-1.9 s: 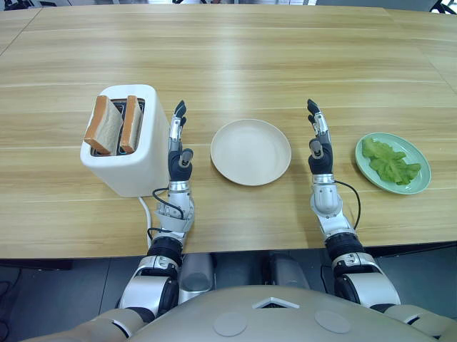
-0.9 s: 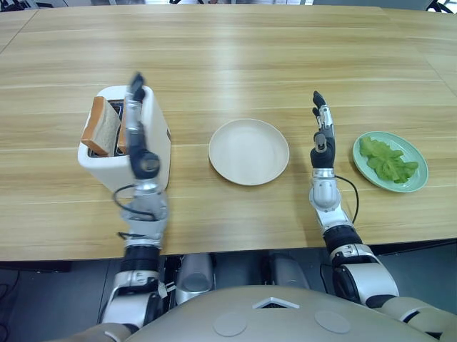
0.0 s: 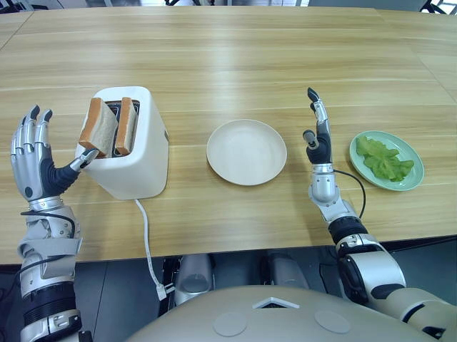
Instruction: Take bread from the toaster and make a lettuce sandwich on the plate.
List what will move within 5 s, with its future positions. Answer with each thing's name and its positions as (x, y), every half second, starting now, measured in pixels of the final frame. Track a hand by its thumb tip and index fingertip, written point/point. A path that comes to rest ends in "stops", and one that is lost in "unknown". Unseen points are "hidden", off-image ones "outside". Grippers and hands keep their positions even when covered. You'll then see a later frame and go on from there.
slice of bread: (101, 133) (101, 133) (100, 133) (101, 131) (100, 132) (98, 132) (101, 131) (96, 117) (99, 102) (112, 90) (173, 104)
left robot hand: (96, 150)/(50, 110) (112, 157)/(80, 124) (106, 134)/(79, 106) (104, 132)/(88, 104) (103, 134)/(85, 106) (101, 138)/(72, 111) (101, 136)/(80, 120) (90, 113)/(78, 102) (82, 88)/(71, 82) (81, 70)/(67, 73) (149, 82)/(135, 85)
right robot hand: (307, 133)/(312, 105) (303, 135)/(309, 105) (301, 138)/(306, 108) (301, 140)/(307, 111) (302, 142)/(308, 114) (304, 144)/(311, 116) (306, 145)/(313, 117) (307, 145)/(314, 117) (307, 144)/(315, 118) (308, 143)/(316, 118) (313, 141)/(323, 117)

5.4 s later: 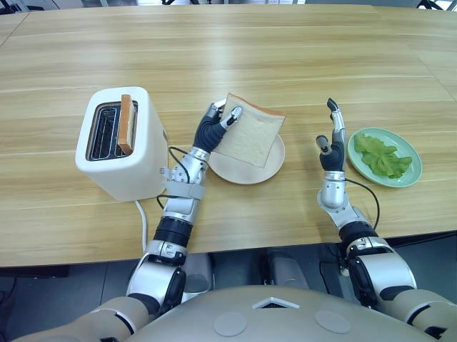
slice of bread: (247, 130) (242, 136) (240, 143) (247, 151) (245, 154) (242, 156) stops
green lettuce leaf: (381, 157) (381, 156) (382, 156) (382, 156) (382, 155) (382, 155) (383, 155) (384, 156) (385, 157) (380, 142) (352, 121)
left robot hand: (239, 108)/(227, 105) (237, 116)/(226, 113) (238, 125)/(228, 120) (244, 134)/(235, 125) (234, 140)/(226, 121) (223, 147)/(218, 116) (220, 150)/(216, 116) stops
right robot hand: (320, 138)/(331, 115) (319, 137)/(331, 114) (319, 135)/(331, 113) (327, 135)/(343, 112) (350, 143)/(375, 124) (372, 150)/(407, 136) (384, 157)/(413, 144) (392, 164)/(412, 152) (400, 170)/(411, 159) (391, 150)/(398, 140) (366, 124)/(371, 113)

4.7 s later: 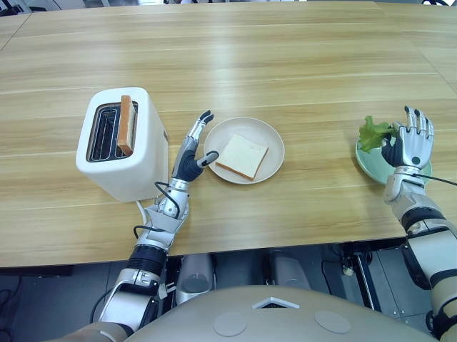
green lettuce leaf: (377, 135) (336, 112) (270, 129) (248, 143) (241, 151) stops
left robot hand: (217, 154)/(213, 116) (219, 152)/(214, 114) (219, 149)/(213, 113) (219, 147)/(213, 112) (219, 146)/(213, 111) (217, 146)/(210, 110) (198, 149)/(186, 97) (152, 150)/(113, 97) (141, 148)/(104, 109) (129, 132)/(114, 119) (132, 130)/(121, 118)
right robot hand: (385, 140)/(392, 129) (353, 114)/(357, 102) (285, 127)/(285, 115) (261, 141)/(260, 128) (258, 150)/(257, 138) (252, 155)/(259, 126) (253, 149)/(268, 107) (263, 145)/(281, 97) (266, 145)/(284, 98) stops

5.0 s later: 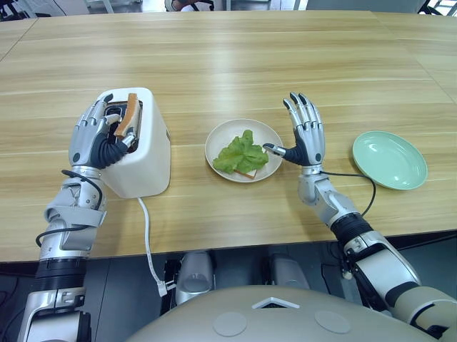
slice of bread: (130, 121) (106, 106) (81, 90) (75, 72) (162, 84) (234, 113) (247, 128) (246, 140) (244, 144) (242, 145) (241, 146)
left robot hand: (132, 130)/(121, 118) (94, 103)/(80, 95) (55, 75)/(40, 72) (35, 53)/(21, 53) (128, 57)/(118, 54) (215, 85)/(204, 87) (234, 104)/(223, 105) (237, 119)/(226, 118) (234, 128)/(224, 126) (234, 124)/(222, 127) (236, 108)/(219, 87)
right robot hand: (264, 146)/(284, 100) (264, 146)/(285, 101) (264, 145)/(286, 101) (268, 142)/(291, 99) (290, 137)/(318, 97) (299, 139)/(325, 100) (282, 159)/(293, 117) (261, 182)/(253, 138) (240, 176)/(234, 141) (234, 172)/(231, 141) (231, 174)/(230, 144)

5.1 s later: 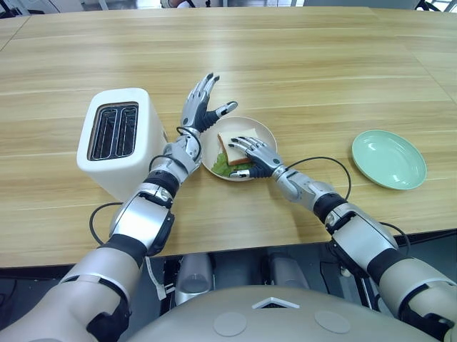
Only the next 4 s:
slice of bread: (239, 155) (239, 154) (240, 154) (240, 151) (241, 146) (240, 129) (240, 123) stops
slice of bread: (241, 147) (242, 146) (244, 144) (246, 141) (247, 136) (244, 119) (244, 113) stops
green lettuce leaf: (236, 157) (237, 156) (237, 155) (238, 151) (238, 146) (238, 128) (238, 120) stops
beige plate: (238, 149) (238, 149) (239, 148) (240, 145) (241, 141) (238, 125) (239, 118) stops
left robot hand: (236, 104)/(218, 77) (232, 136)/(222, 116) (228, 167)/(226, 154) (228, 179)/(230, 169) (232, 177)/(234, 168) (230, 155)/(232, 145) (226, 144)/(226, 135) (213, 157)/(219, 135) (182, 155)/(181, 116)
right robot hand: (231, 175)/(229, 145) (253, 172)/(251, 150) (275, 170)/(273, 156) (275, 173)/(273, 163) (261, 179)/(258, 170) (260, 156)/(258, 147) (259, 146)/(259, 136) (280, 144)/(275, 125) (284, 153)/(282, 108)

